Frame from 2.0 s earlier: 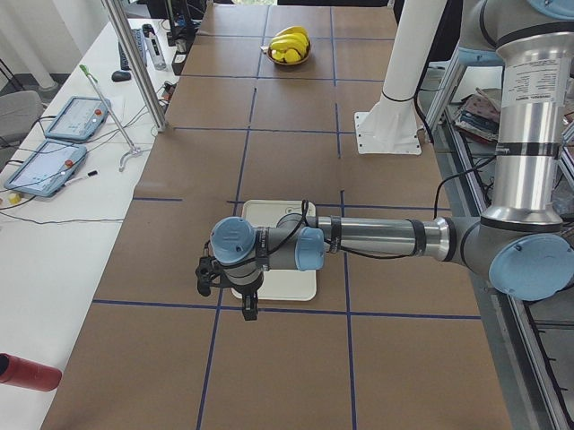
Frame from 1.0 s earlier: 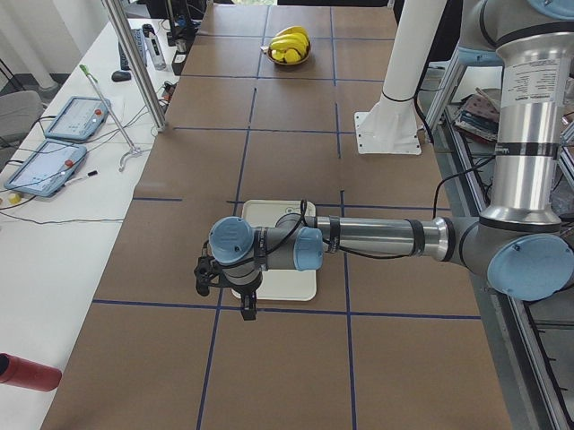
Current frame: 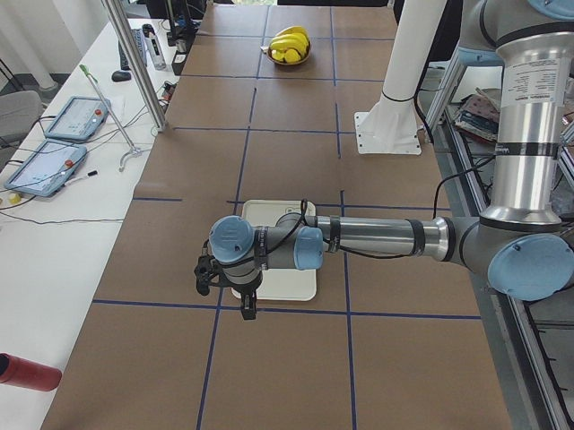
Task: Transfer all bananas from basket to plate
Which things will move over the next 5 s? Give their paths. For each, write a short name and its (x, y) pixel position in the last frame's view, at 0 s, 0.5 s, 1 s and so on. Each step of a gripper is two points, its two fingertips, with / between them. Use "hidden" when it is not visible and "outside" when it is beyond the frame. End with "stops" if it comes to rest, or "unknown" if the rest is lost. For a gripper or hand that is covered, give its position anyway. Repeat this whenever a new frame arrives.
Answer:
yellow banana: (293, 32) (293, 32) (293, 32) (293, 32) (293, 32) (293, 32) (293, 32) (293, 32) (293, 32) (287, 26) (281, 21)
robot's right gripper: outside outside outside (291, 10)/(290, 6) (296, 20)/(295, 15) (297, 27)/(296, 22) (299, 30)/(298, 25) (300, 32)/(299, 27) (300, 32)/(300, 30) (299, 29)/(299, 27) (299, 19)/(299, 18)

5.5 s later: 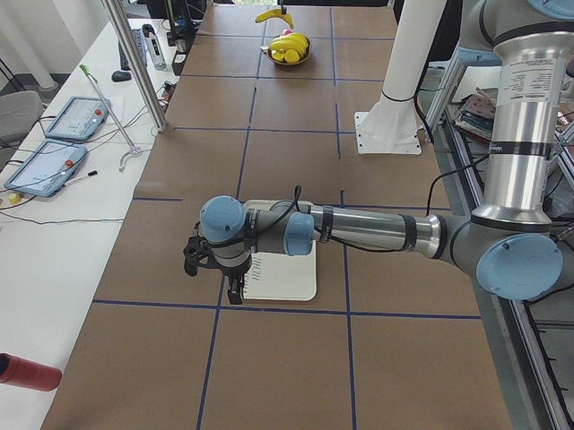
yellow banana: (275, 15) (274, 42) (272, 69) (278, 82) (282, 85) (283, 86) (285, 86) (286, 87) (288, 88) (279, 118) (267, 157)
robot's left gripper: (239, 296)/(242, 263) (213, 256)/(219, 226) (222, 204)/(224, 178) (236, 152)/(233, 127) (258, 113)/(252, 89) (271, 97)/(264, 74) (279, 96)/(273, 73) (281, 94)/(277, 79) (280, 91)/(278, 84) (277, 100)/(275, 93) (260, 141)/(258, 134)
robot's right gripper: (285, 16)/(284, 16) (277, 40)/(276, 40) (282, 70)/(281, 69) (290, 84)/(290, 82) (293, 88)/(293, 86) (294, 88)/(294, 86) (294, 88)/(294, 86) (295, 87)/(294, 85) (295, 87)/(295, 84) (297, 82)/(297, 79) (297, 78)/(297, 75)

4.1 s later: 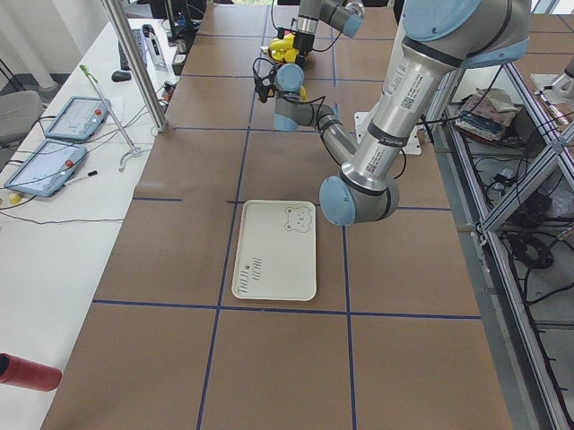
yellow banana: (288, 88) (276, 127) (265, 166) (266, 205) (271, 245) (274, 268) stops
robot's left gripper: (280, 91)/(277, 84) (273, 106)/(271, 99) (258, 156)/(256, 148) (268, 225)/(267, 217) (272, 259)/(271, 250) (273, 272)/(272, 263) (271, 275)/(268, 251) (262, 265)/(259, 238) (258, 265)/(257, 238) (256, 262)/(255, 234) (254, 259)/(255, 232)
robot's right gripper: (296, 86)/(295, 83) (297, 82)/(297, 78) (297, 76)/(296, 73) (294, 73)/(295, 69) (293, 73)/(294, 69) (293, 73)/(294, 69) (291, 68)/(292, 64) (287, 56)/(287, 50) (290, 42)/(289, 35) (291, 44)/(289, 35) (290, 47)/(288, 37)

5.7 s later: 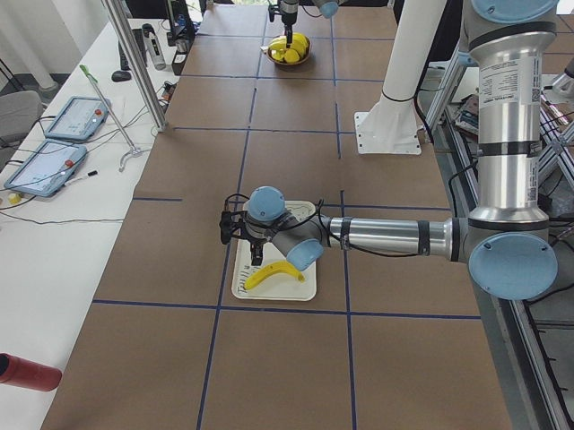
yellow banana: (290, 45) (290, 45) (290, 45) (290, 45) (290, 45) (289, 42) (289, 38) (289, 34) (285, 48) (287, 60) (291, 72)
robot's left gripper: (254, 259)/(254, 231) (254, 258)/(254, 231) (254, 259)/(254, 231) (254, 258)/(254, 230) (253, 256)/(253, 229) (253, 256)/(253, 229) (253, 255)/(253, 228) (252, 254)/(253, 227) (238, 223)/(237, 197) (239, 165)/(234, 141) (257, 120)/(249, 97)
robot's right gripper: (289, 48)/(287, 37) (290, 50)/(289, 41) (291, 50)/(290, 41) (292, 50)/(290, 41) (292, 51)/(290, 41) (291, 50)/(291, 44) (292, 39)/(291, 34) (291, 33)/(289, 29) (286, 46)/(284, 43) (290, 66)/(289, 64) (293, 73)/(292, 71)

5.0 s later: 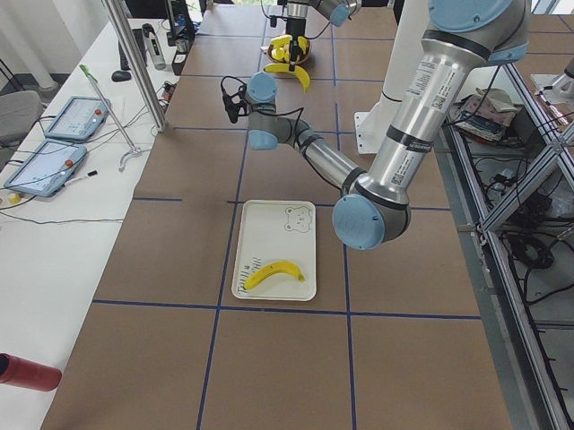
yellow banana: (291, 72) (294, 73) (297, 75) (301, 77) (303, 78) (300, 82) (296, 87) (285, 109) (278, 142) (276, 179) (273, 215)
robot's left gripper: (256, 123)/(248, 99) (270, 101)/(262, 78) (282, 90)/(275, 67) (291, 87)/(285, 64) (291, 84)/(288, 71) (290, 81)/(288, 73) (285, 88)/(283, 80) (272, 115)/(269, 107) (269, 149)/(267, 142) (265, 196)/(262, 189) (262, 230)/(259, 224)
robot's right gripper: (292, 72)/(292, 70) (297, 77)/(296, 76) (301, 79)/(300, 78) (302, 80)/(301, 78) (303, 80)/(301, 78) (304, 78)/(302, 76) (308, 67)/(305, 66) (308, 58)/(305, 57) (302, 53)/(301, 51) stops

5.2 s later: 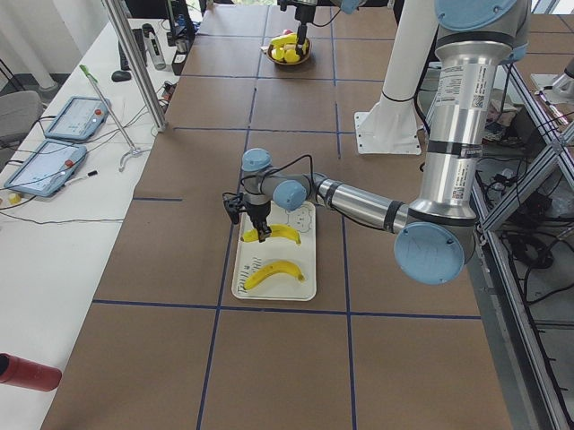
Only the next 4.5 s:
yellow banana: (272, 233) (271, 246) (271, 252) stops
robot's left gripper: (262, 241)/(258, 234) (261, 251)/(258, 244) (256, 246)/(251, 226) (253, 228)/(252, 207) (254, 222)/(253, 199) stops
robot's right gripper: (299, 56)/(298, 52) (299, 56)/(298, 52) (295, 51)/(295, 47) (295, 43)/(294, 36) (302, 32)/(301, 25) (298, 32)/(298, 26) (297, 36)/(298, 30) (296, 39)/(297, 33) stops

